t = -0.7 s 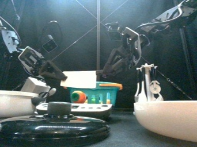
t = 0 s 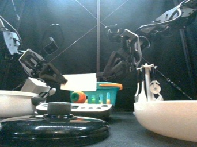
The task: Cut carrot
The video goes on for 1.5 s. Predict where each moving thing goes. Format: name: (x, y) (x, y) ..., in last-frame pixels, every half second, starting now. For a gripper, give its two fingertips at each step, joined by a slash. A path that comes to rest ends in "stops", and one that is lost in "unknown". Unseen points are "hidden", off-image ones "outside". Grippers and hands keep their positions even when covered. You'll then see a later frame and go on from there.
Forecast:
white toy cleaver: (82, 82) (82, 85) (81, 88) (81, 90)
left gripper: (67, 82)/(65, 83) (67, 84)/(65, 85) (66, 87)/(65, 88) (66, 90)/(65, 91)
right gripper: (103, 79)/(102, 75) (103, 81)/(102, 78) (102, 85)/(101, 81) (102, 86)/(101, 83)

